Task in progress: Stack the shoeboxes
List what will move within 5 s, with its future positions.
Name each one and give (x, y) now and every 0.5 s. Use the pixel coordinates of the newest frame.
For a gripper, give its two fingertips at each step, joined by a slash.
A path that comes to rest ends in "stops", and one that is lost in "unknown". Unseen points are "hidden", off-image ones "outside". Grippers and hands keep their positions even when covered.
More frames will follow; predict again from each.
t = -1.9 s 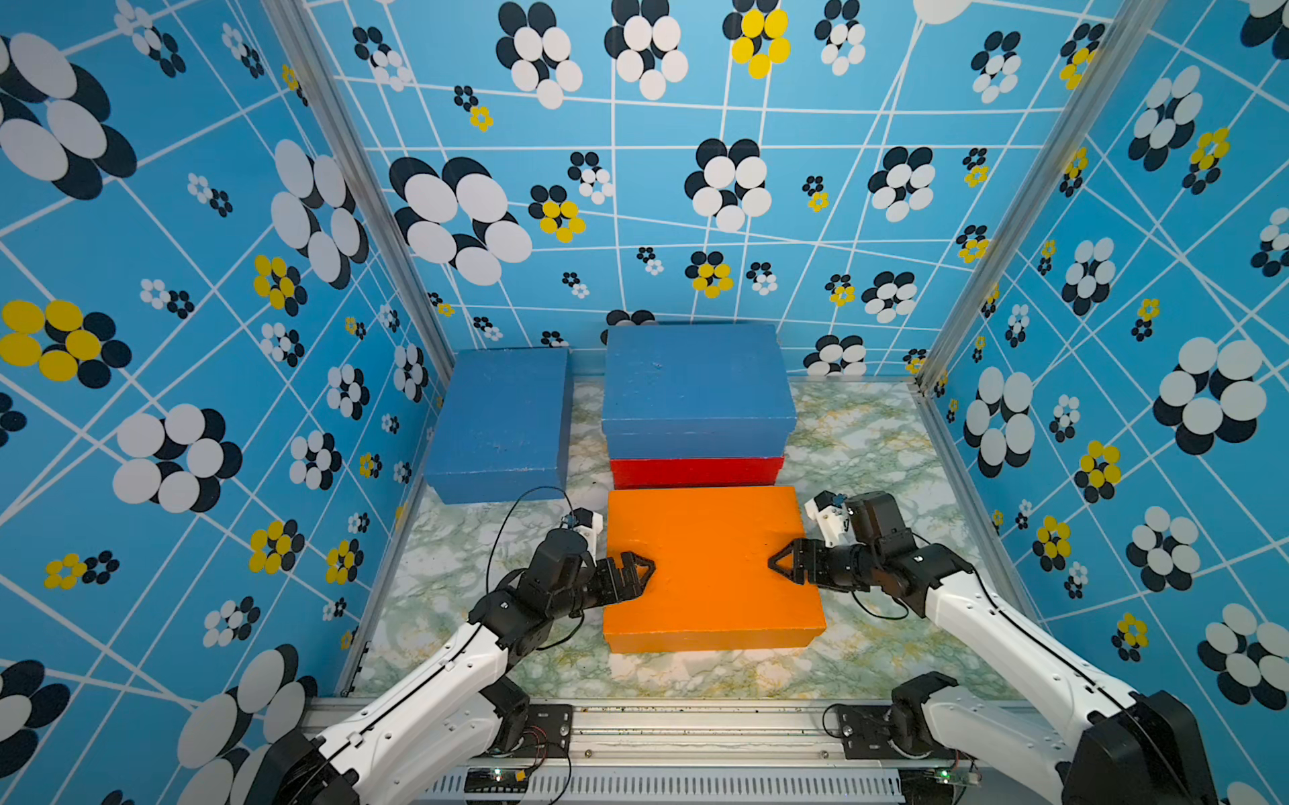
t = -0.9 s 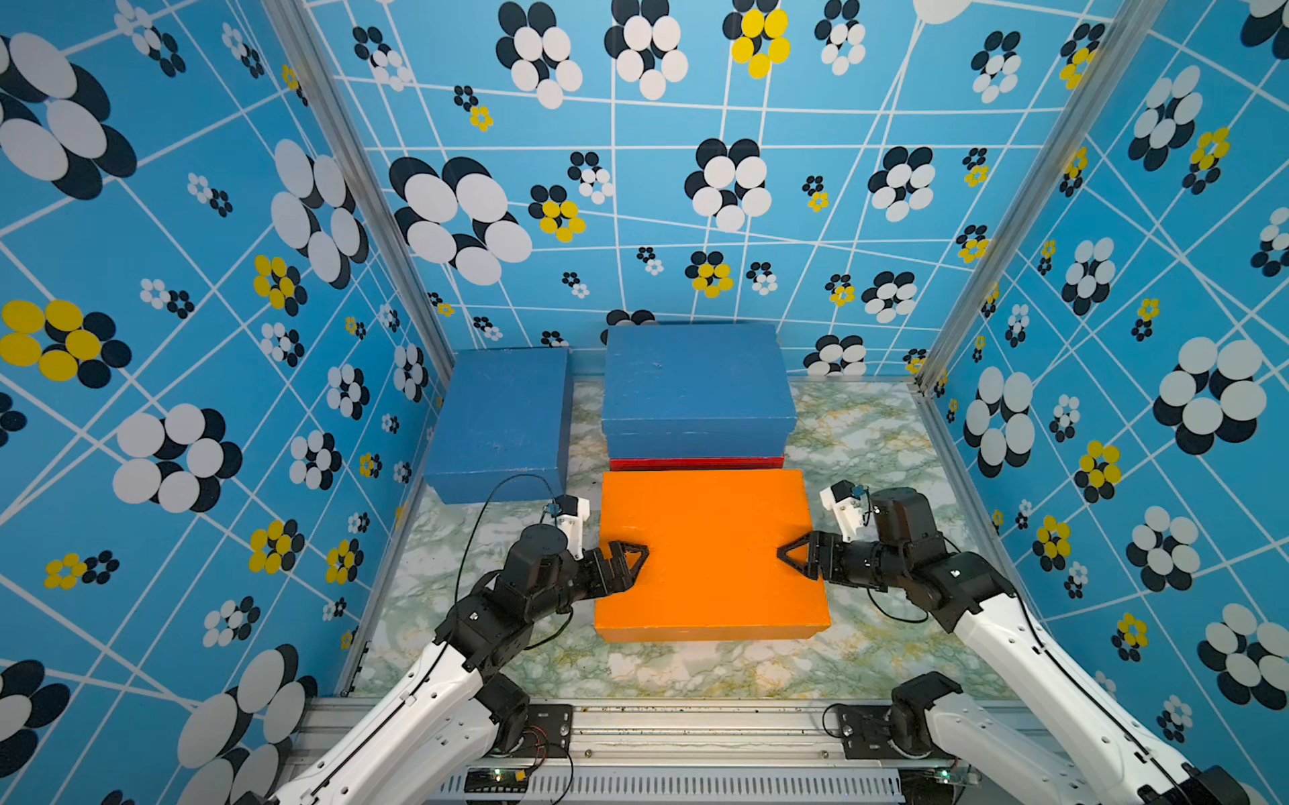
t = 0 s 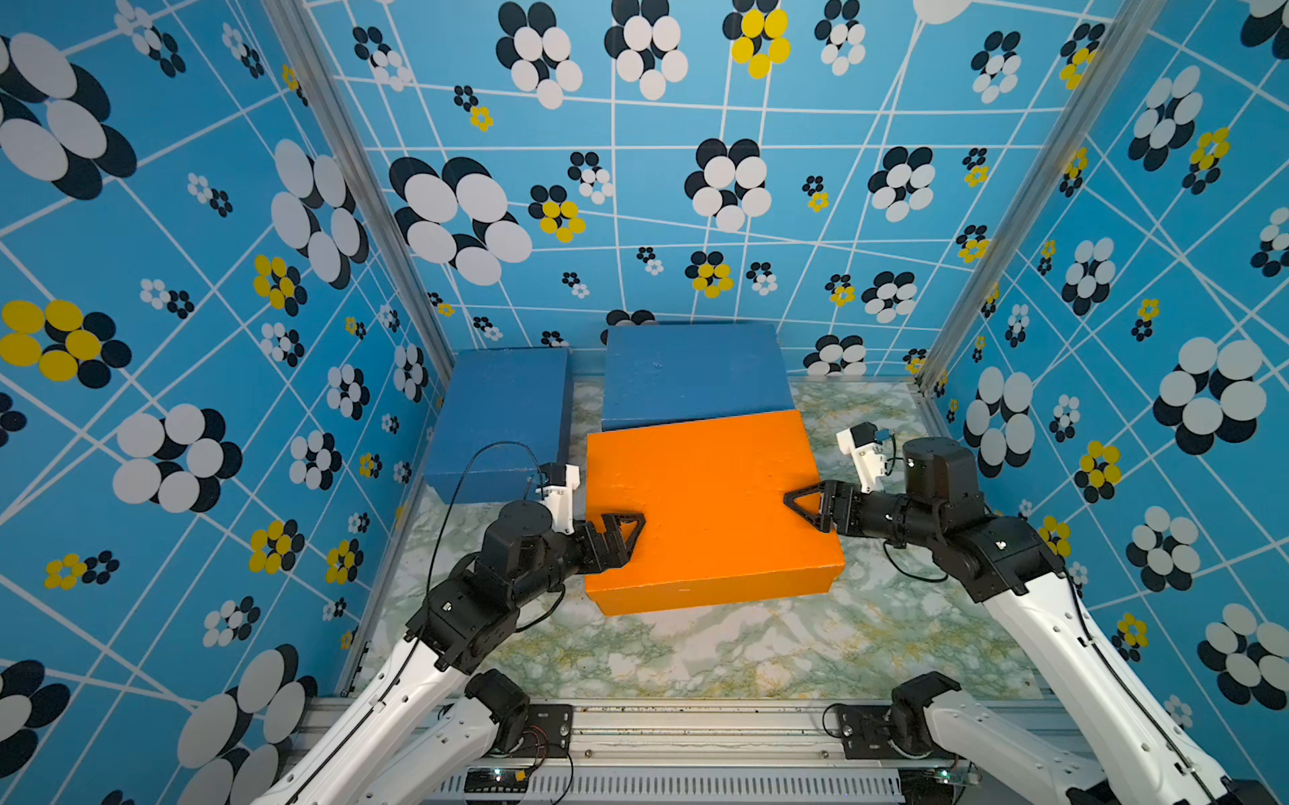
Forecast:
orange shoebox: (711, 513) (711, 491) (711, 461) (705, 428) (698, 393) (698, 364) (699, 340) stops
robot's left gripper: (602, 524)/(644, 519) (603, 502)/(648, 496) (603, 477)/(650, 472) (602, 444)/(649, 437) (595, 403)/(641, 392) (598, 373)/(643, 360) (601, 347)/(646, 332) (606, 333)/(648, 317) stops
robot's right gripper: (785, 499)/(809, 503) (784, 479)/(809, 483) (783, 454)/(809, 458) (778, 419)/(805, 424) (768, 387)/(795, 394) (766, 356)/(794, 364) (767, 326)/(794, 336) stops

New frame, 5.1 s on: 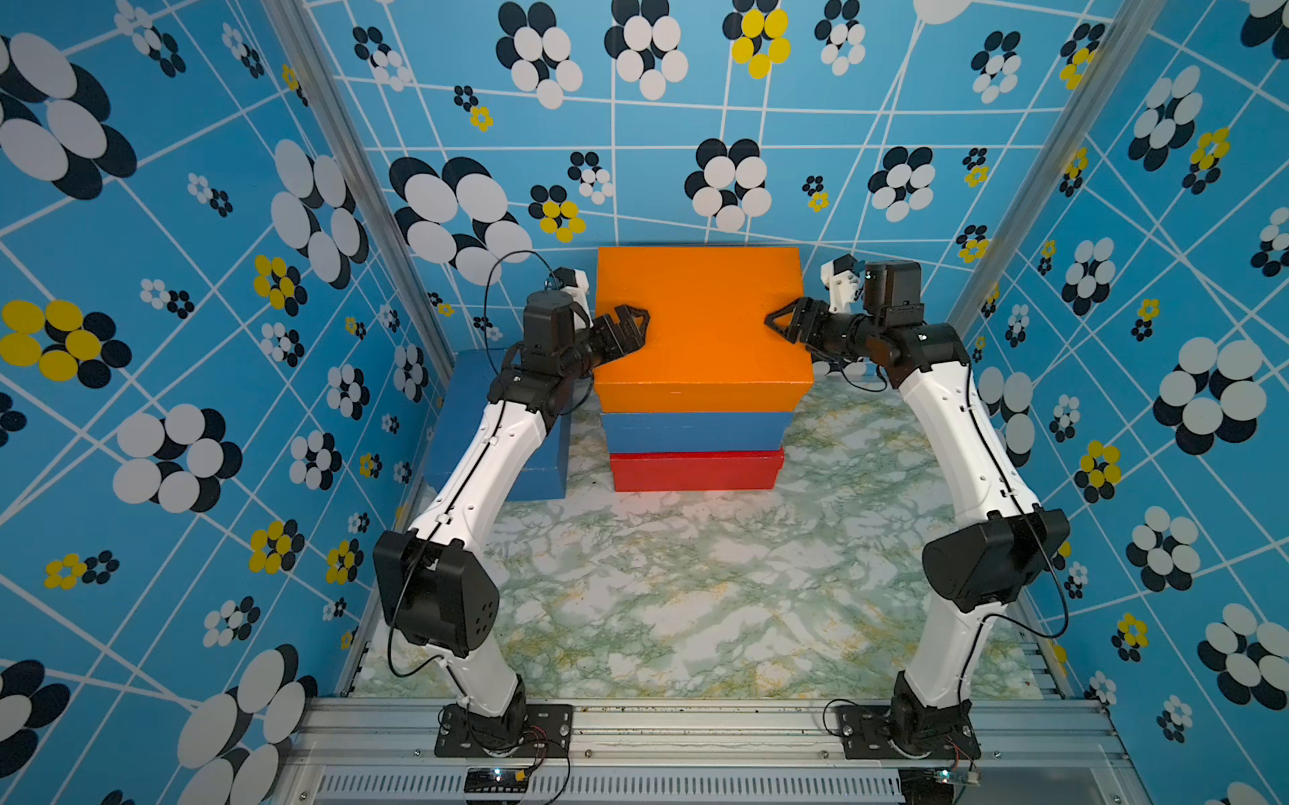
robot's left gripper: (610, 331)/(650, 314) (611, 332)/(651, 314) (608, 329)/(647, 311) (608, 326)/(646, 308) (608, 330)/(647, 312) (606, 331)/(644, 313) (604, 332)/(642, 314) (602, 331)/(639, 313) (599, 329)/(636, 312) (598, 328)/(635, 312) (584, 329)/(620, 311)

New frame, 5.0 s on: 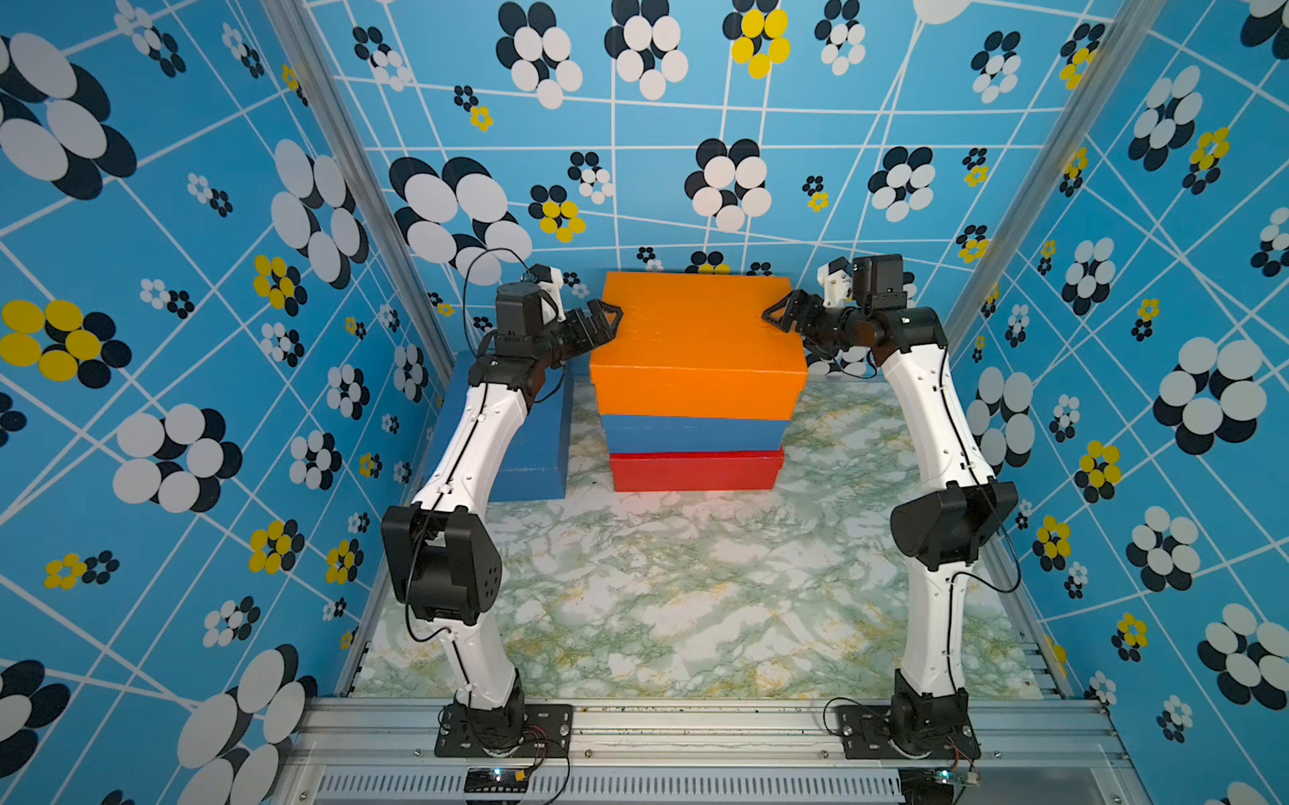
robot's left gripper: (584, 329)/(620, 311) (578, 337)/(613, 318) (562, 333)/(599, 313) (551, 345)/(589, 324) (542, 357)/(579, 336) (536, 364)/(573, 342) (537, 364)/(573, 341) (538, 367)/(573, 344) (536, 367)/(572, 345) (532, 367)/(567, 345) (503, 398)/(537, 368)
robot's right gripper: (766, 315)/(795, 336) (769, 305)/(799, 328) (791, 295)/(825, 316) (796, 356)/(831, 375) (775, 364)/(808, 380) (784, 368)/(820, 384) (774, 390)/(809, 405) (762, 376)/(797, 392) (761, 367)/(795, 384) (763, 364)/(797, 380) (780, 385)/(814, 398)

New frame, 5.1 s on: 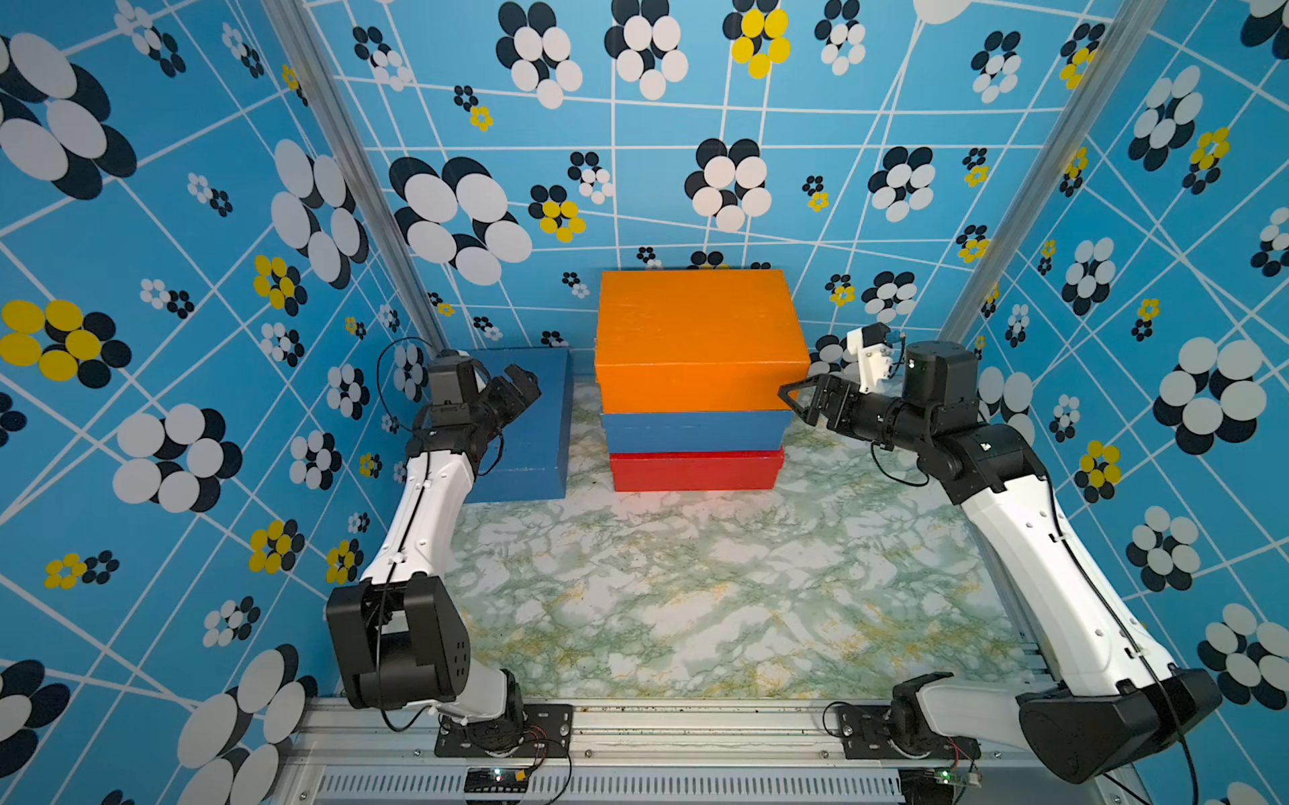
blue shoebox: (503, 425) (503, 425) (503, 425) (503, 425) (503, 425) (503, 426) (502, 436) (517, 456) (519, 470) stops
robot's left gripper: (499, 409)/(533, 377) (496, 433)/(529, 399) (496, 443)/(528, 407) (498, 450)/(529, 415) (499, 447)/(530, 412) (499, 448)/(530, 413) (497, 461)/(527, 425) (517, 484)/(549, 447) (508, 478)/(542, 437) (452, 442)/(481, 398) (440, 507)/(470, 461)
robot's right gripper: (781, 391)/(816, 403) (777, 412)/(814, 424) (780, 416)/(817, 427) (783, 416)/(821, 428) (783, 417)/(821, 428) (784, 416)/(822, 428) (792, 414)/(831, 425) (801, 416)/(841, 426) (805, 421)/(846, 432) (759, 476)/(796, 479) (658, 536)/(692, 527)

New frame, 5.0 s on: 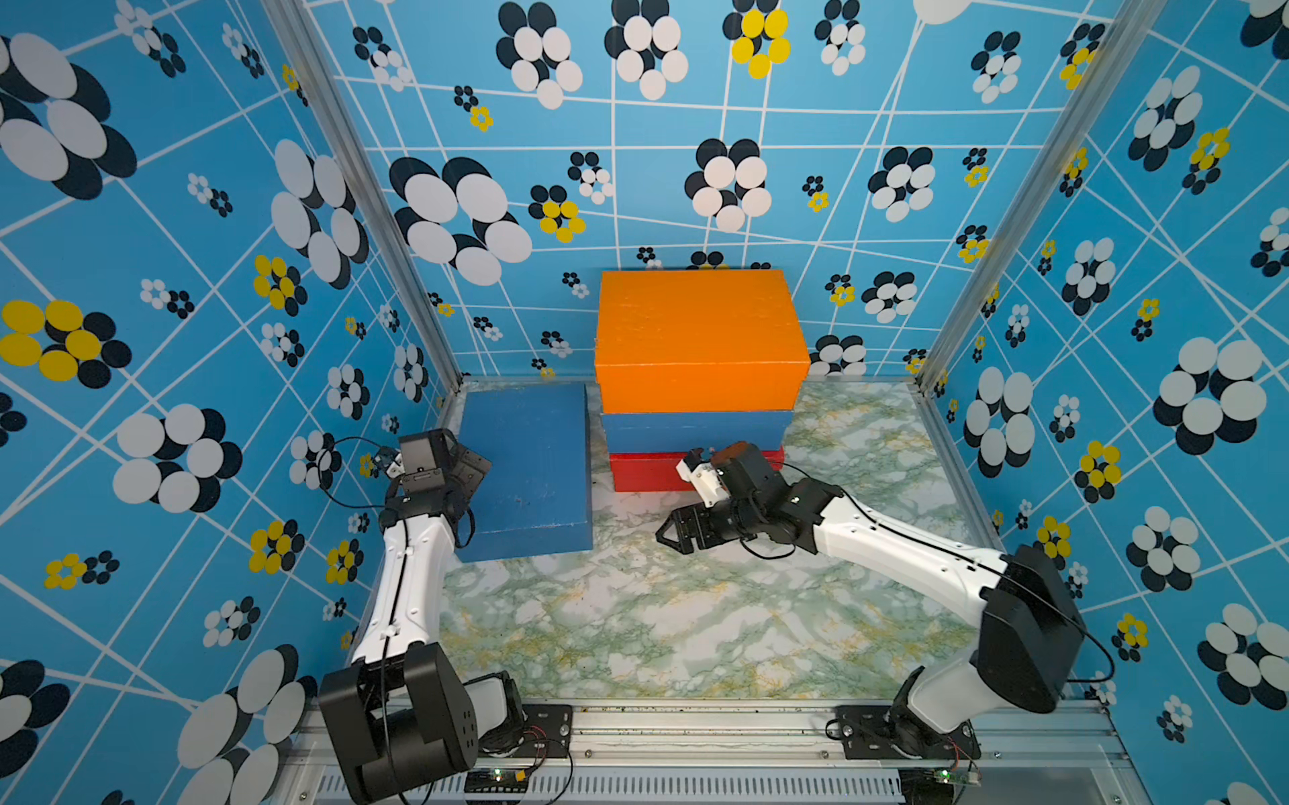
blue shoebox: (520, 471) (520, 471) (520, 471) (522, 471) (522, 471) (522, 471) (522, 471) (522, 471) (522, 474) (522, 493) (521, 508)
robot's left gripper: (440, 507)/(470, 461) (440, 523)/(471, 476) (443, 534)/(475, 488) (454, 550)/(485, 503) (418, 545)/(448, 494) (423, 542)/(451, 494) (431, 532)/(454, 494) (443, 534)/(460, 505) (447, 540)/(462, 516) (478, 571)/(496, 549) (481, 561)/(514, 533)
robot's right gripper: (658, 536)/(692, 527) (604, 531)/(629, 523) (572, 520)/(592, 515) (572, 516)/(590, 512) (571, 520)/(600, 513) (572, 520)/(601, 513) (567, 523)/(596, 516) (563, 515)/(593, 508) (566, 516)/(595, 508) (583, 517)/(613, 508) (584, 521)/(623, 505)

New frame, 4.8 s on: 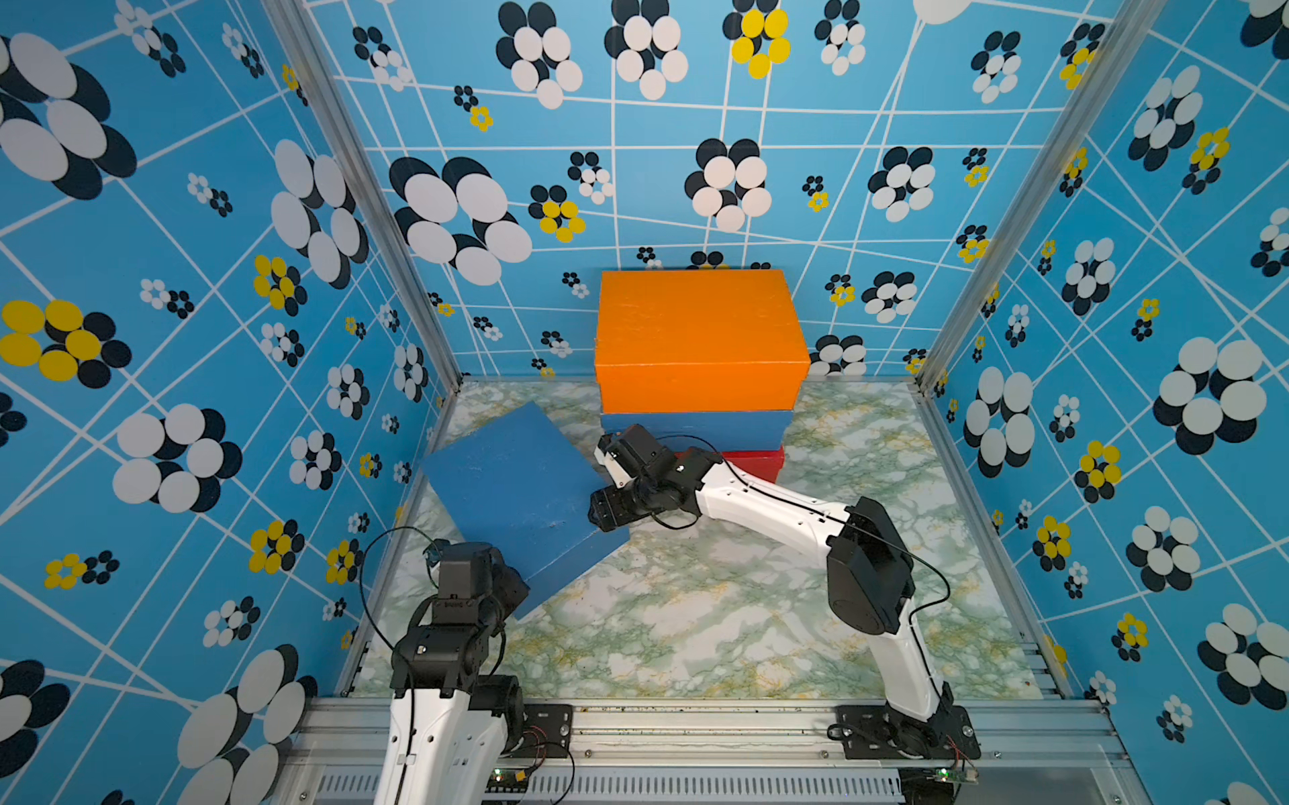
blue shoebox: (522, 507) (520, 510) (520, 511) (520, 511) (526, 516) (539, 526) (569, 549) (587, 567) (596, 565) (623, 557) (657, 550)
robot's left gripper: (496, 593)/(516, 573) (462, 508)/(507, 472) (434, 436)/(472, 403) (427, 412)/(461, 380) (440, 431)/(474, 401) (457, 461)/(493, 431) (478, 491)/(517, 463) (504, 500)/(545, 472) (508, 503)/(548, 476) (525, 510)/(564, 484) (563, 527)/(602, 505)
robot's right gripper: (589, 517)/(621, 505) (596, 522)/(636, 502) (632, 564)/(672, 546) (633, 594)/(671, 577) (630, 594)/(668, 579) (634, 588)/(674, 573) (672, 574)/(713, 563) (673, 581)/(711, 573) (666, 575)/(706, 571) (683, 555)/(724, 555) (716, 533)/(758, 536)

